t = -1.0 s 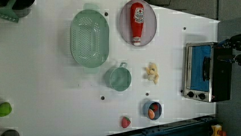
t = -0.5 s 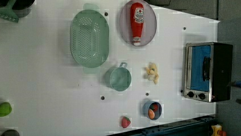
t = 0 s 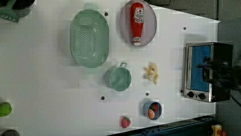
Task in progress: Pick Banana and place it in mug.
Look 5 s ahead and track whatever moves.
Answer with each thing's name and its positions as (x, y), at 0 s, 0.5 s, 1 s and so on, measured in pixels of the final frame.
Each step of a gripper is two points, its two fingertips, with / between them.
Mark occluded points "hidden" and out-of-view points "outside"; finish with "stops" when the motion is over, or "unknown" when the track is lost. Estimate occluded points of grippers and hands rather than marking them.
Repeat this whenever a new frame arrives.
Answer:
yellow peeled toy banana: (153, 73) (153, 73) (152, 73) (151, 71) (154, 67) (166, 71) (189, 74) (194, 77) (151, 88) (123, 87) (118, 81)
black robot gripper: (197, 67)/(205, 80) (160, 79)/(172, 87) (150, 72)/(161, 79) (145, 72)/(150, 74) (149, 68)/(152, 70) (160, 71)/(163, 73) (182, 74)/(186, 76) (187, 77)/(190, 79) (144, 87)/(147, 90) (118, 85)/(123, 91) (116, 77)/(127, 90)

